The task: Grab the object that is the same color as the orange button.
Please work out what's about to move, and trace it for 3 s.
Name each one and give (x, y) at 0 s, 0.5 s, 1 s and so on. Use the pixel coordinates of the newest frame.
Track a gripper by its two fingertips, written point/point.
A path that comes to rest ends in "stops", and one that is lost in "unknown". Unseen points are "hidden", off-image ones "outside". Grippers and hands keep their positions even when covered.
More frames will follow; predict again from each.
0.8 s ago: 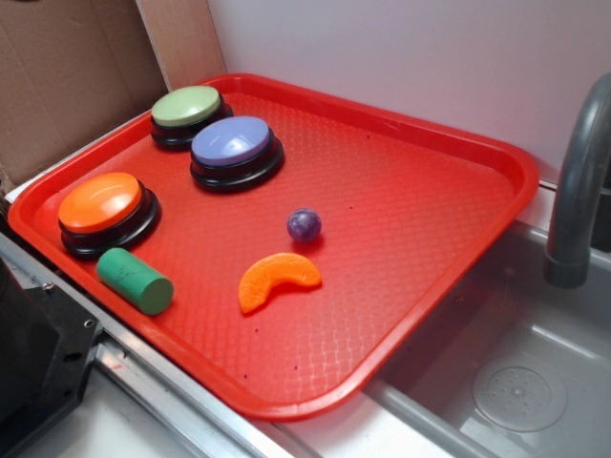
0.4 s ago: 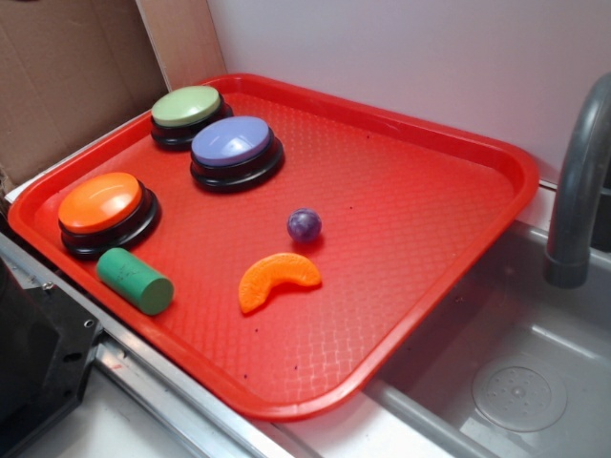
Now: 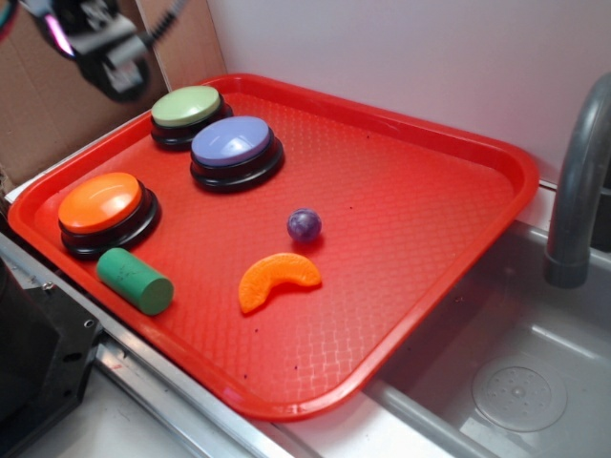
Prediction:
robot's right gripper: (90, 58)/(129, 88) (195, 158)/(230, 198) (257, 237)/(289, 281) (274, 265)/(307, 314) (284, 269)/(317, 315) (291, 282)/(311, 309) (281, 281)/(302, 304)

